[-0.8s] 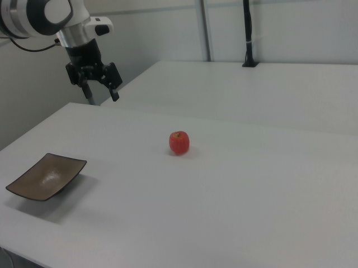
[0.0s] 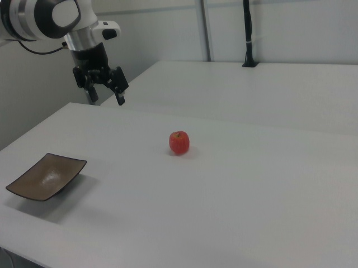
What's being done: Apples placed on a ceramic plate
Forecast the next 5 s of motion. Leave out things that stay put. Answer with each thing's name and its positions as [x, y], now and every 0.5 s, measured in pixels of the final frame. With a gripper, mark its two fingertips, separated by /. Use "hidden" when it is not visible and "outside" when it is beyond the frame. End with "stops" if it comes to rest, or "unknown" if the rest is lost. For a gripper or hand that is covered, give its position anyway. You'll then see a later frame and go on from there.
red apple: [179, 143] [179, 143] [179, 143] [179, 143] [179, 143] [179, 143] [180, 143] [179, 134] [177, 119] [162, 111] [128, 116]
gripper: [122, 104]/[98, 101] [126, 107]/[102, 104] [143, 97]/[120, 94] [168, 103]/[147, 100] [182, 121]/[162, 119] [188, 134]/[168, 133] [190, 143]/[170, 142] [190, 144]/[175, 144] [190, 131]/[175, 132] [176, 105]/[161, 106] [143, 100]/[127, 100]

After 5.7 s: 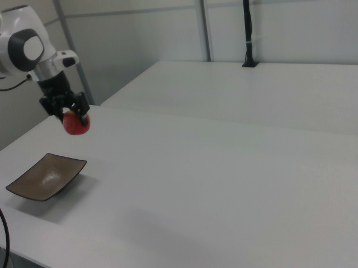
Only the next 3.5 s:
red apple: [76, 122] [55, 145] [44, 162] [43, 169] [43, 177] stops
gripper: [87, 124]/[69, 125] [58, 149]/[39, 150] [52, 166]/[35, 166] [53, 178]/[36, 177] [56, 176]/[33, 175] [61, 156]/[39, 154] [83, 115]/[62, 111] [117, 107]/[97, 100]

